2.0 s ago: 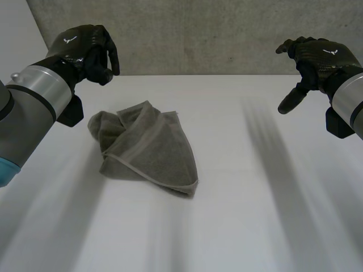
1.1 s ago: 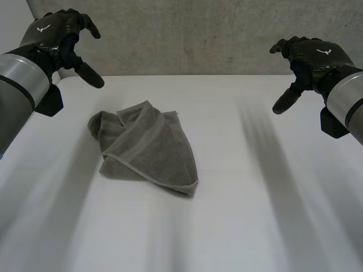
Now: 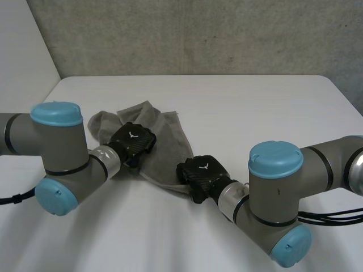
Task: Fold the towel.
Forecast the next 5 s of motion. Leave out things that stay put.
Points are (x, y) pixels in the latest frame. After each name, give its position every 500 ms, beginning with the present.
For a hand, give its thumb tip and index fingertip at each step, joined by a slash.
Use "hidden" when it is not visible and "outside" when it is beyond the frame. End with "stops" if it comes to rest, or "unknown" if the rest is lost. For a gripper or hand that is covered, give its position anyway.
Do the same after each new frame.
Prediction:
grey towel: (149, 147) (146, 144) (147, 140) (169, 139) (201, 186) (201, 195) (200, 193) (199, 191) (196, 189) (182, 184) (174, 182)
left hand: (136, 165)/(149, 151) (142, 168)/(152, 156) (139, 146)/(147, 133) (155, 119)/(167, 99) (159, 168)/(165, 152) (166, 159)/(171, 146) (164, 150)/(170, 137) (162, 141)/(169, 128) (153, 132)/(161, 118) (114, 121)/(129, 106) (106, 115)/(122, 101)
right hand: (196, 201)/(182, 182) (200, 172)/(191, 157) (203, 169)/(192, 151) (215, 91)/(193, 70) (220, 123)/(203, 106) (225, 152)/(210, 134) (227, 159)/(211, 130) (230, 165)/(211, 125) (230, 173)/(210, 128) (225, 183)/(207, 158) (226, 190)/(207, 167)

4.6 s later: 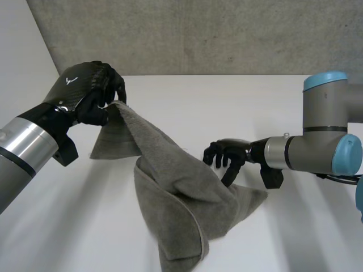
grey towel: (179, 183) (173, 181) (167, 180) (163, 178) (162, 176) (157, 160) (152, 98) (160, 66) (179, 129) stops
left hand: (106, 119)/(123, 104) (106, 114)/(122, 100) (106, 109)/(121, 97) (104, 105)/(119, 94) (98, 101)/(113, 90) (90, 85)/(105, 75) (85, 73)/(98, 64) outside (114, 143)/(119, 134) (104, 142)/(108, 133) (99, 138)/(105, 128)
right hand: (224, 185)/(206, 164) (226, 191)/(207, 168) (228, 197)/(208, 173) (230, 199)/(212, 178) (228, 181)/(218, 173) (220, 150)/(208, 131) (218, 124)/(208, 110) outside (245, 160)/(234, 143) (252, 172)/(239, 138) (253, 175)/(240, 143)

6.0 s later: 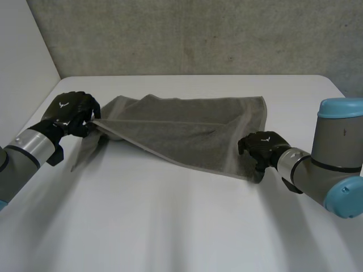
grey towel: (177, 131) (177, 131) (177, 131) (177, 131) (177, 130) (175, 128) (173, 129) (176, 125) (178, 132) (177, 143) (178, 147)
left hand: (91, 130)/(98, 119) (91, 131)/(98, 120) (92, 131)/(99, 120) (92, 132)/(99, 120) (92, 132)/(99, 120) (98, 137)/(105, 126) (111, 152)/(116, 138) (107, 148)/(110, 135) (96, 145)/(102, 132) (96, 156)/(103, 142) (99, 167)/(105, 152)
right hand: (256, 181)/(241, 153) (254, 182)/(240, 157) (253, 180)/(242, 160) (252, 177)/(244, 163) (253, 173)/(245, 160) (267, 140)/(261, 132) (280, 114)/(276, 107) (292, 113)/(286, 107) (297, 126)/(290, 111) (279, 155)/(268, 127) (258, 184)/(241, 150)

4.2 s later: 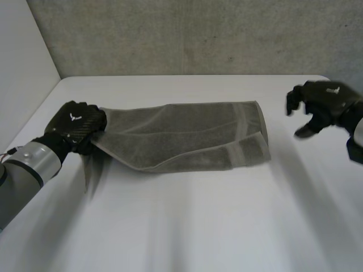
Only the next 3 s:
grey towel: (177, 140) (178, 145) stops
left hand: (93, 147)/(101, 134) (97, 161)/(104, 147) (99, 167)/(105, 152) stops
right hand: (296, 135)/(289, 114) (268, 168)/(254, 136) (261, 189)/(242, 160) (267, 188)/(254, 170) (270, 189)/(258, 173) (272, 192)/(257, 169) (276, 192)/(263, 168)

